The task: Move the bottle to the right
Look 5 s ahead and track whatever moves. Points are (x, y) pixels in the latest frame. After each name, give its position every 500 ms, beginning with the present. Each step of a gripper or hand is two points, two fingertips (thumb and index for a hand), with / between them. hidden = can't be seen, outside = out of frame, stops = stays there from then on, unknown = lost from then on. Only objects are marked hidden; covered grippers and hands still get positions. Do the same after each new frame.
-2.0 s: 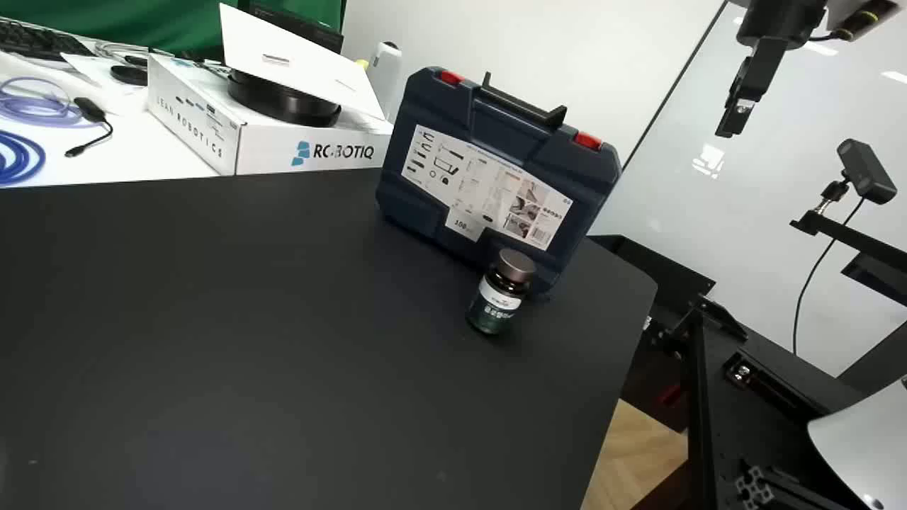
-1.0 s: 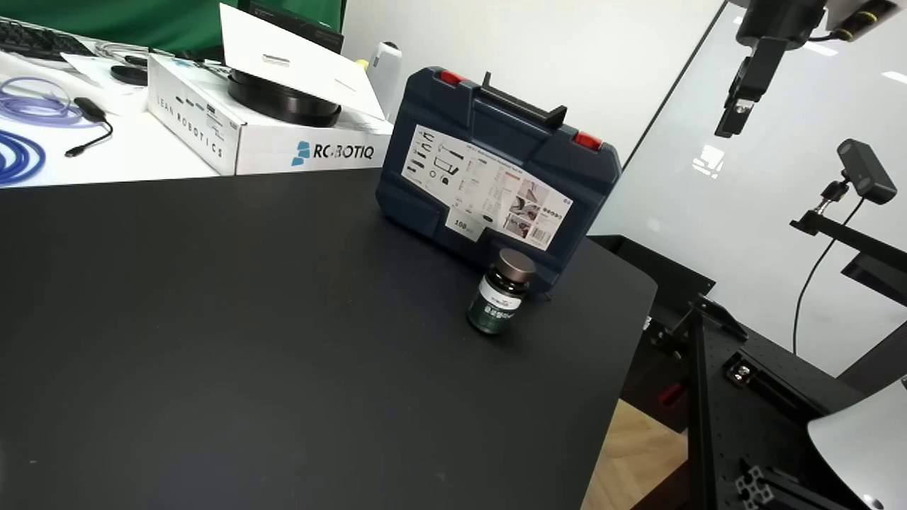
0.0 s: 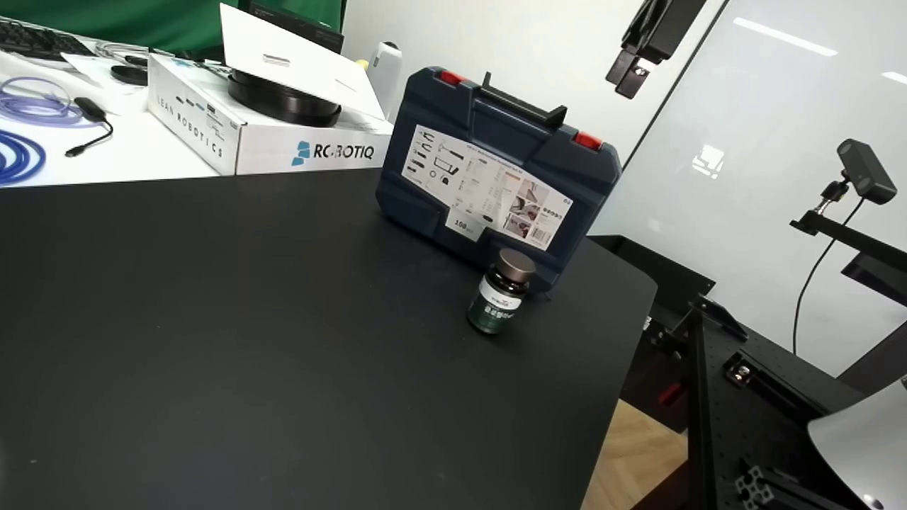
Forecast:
gripper: (610, 82)/(620, 94) (560, 125)/(568, 144) (532, 173)/(541, 197) (530, 179)/(540, 203) (528, 203)/(539, 231) (520, 226)/(530, 256) (516, 236)/(526, 267) (517, 239)/(527, 272) (516, 243)/(529, 277) (514, 251)/(529, 286) (512, 261)/(520, 284)

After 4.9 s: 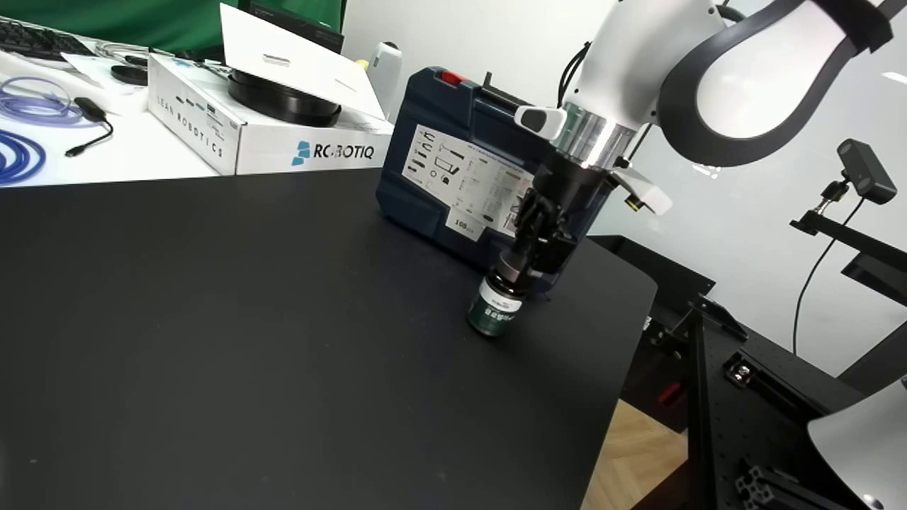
dark green bottle with bronze cap: (500, 293) (498, 292) (487, 259) (470, 215) (459, 192) (457, 190) (446, 167) (417, 105) (396, 55) (405, 20) (449, 14)
gripper: (512, 260)/(521, 284) (511, 259)/(519, 282) (501, 232)/(509, 255) (491, 179)/(499, 203) (478, 157)/(486, 181) (478, 159)/(486, 183) (467, 135)/(473, 158) (435, 73)/(437, 93) (415, 28)/(413, 47) outside outside

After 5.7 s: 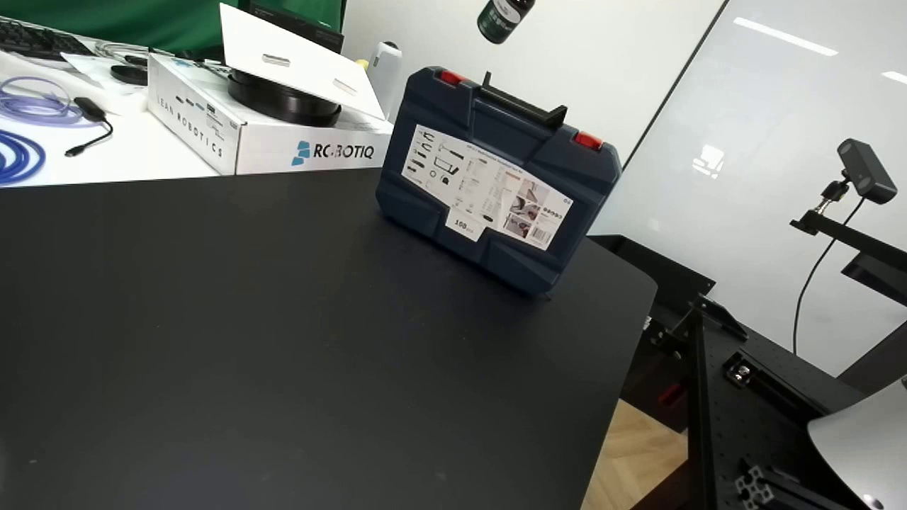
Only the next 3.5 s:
dark green bottle with bronze cap: (509, 7) (551, 79) hidden hidden hidden hidden hidden hidden
human hand: outside outside (903, 323)/(891, 329) (893, 338)/(877, 346) (883, 354)/(862, 363) (881, 358)/(859, 366) (906, 330)/(898, 336) outside
gripper: outside (571, 63)/(563, 75) (574, 135)/(568, 140) (589, 173)/(583, 177) (587, 197)/(581, 203) (577, 209)/(572, 215) (573, 199)/(566, 207) (594, 152)/(588, 161)

